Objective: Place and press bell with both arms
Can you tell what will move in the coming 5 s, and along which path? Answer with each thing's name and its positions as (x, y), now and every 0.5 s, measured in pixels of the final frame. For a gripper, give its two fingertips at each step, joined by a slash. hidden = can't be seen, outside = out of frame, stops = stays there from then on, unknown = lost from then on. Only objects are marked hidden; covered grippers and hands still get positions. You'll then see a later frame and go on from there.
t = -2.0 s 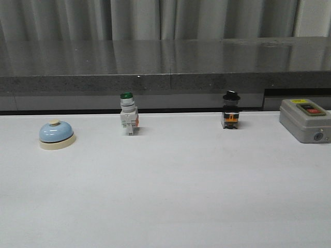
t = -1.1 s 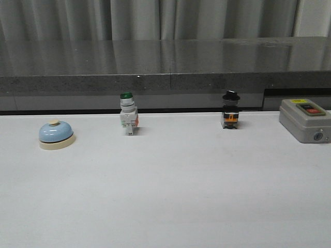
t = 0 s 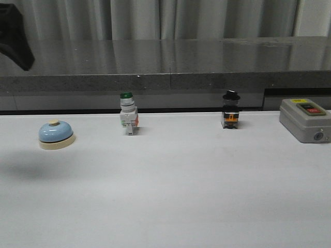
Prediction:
blue bell with cream base: (57, 135) (57, 135) (57, 135) (57, 135) (56, 115) (110, 116) (155, 120) (166, 138) (176, 157) stops
robot's left gripper: outside/(22, 70) (27, 109)/(61, 107) (38, 134)/(70, 132) (45, 140)/(68, 139) (46, 120)/(69, 119) (82, 91)/(106, 91) (155, 127)/(180, 133) (170, 142)/(200, 151) (183, 123)/(197, 126) (136, 61)/(136, 61) outside

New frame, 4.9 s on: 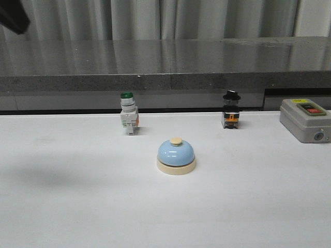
robot's left gripper: (23, 30)/(23, 30) outside outside outside outside outside stops
robot's right gripper: outside outside outside outside outside outside outside outside outside (261, 59)/(261, 59) (177, 122)/(177, 122)

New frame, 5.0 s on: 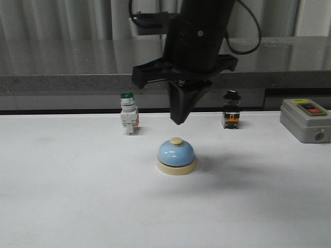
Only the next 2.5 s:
robot's right gripper: (177, 122)/(177, 122) (170, 142)/(170, 142) (195, 81)/(195, 81) outside outside outside

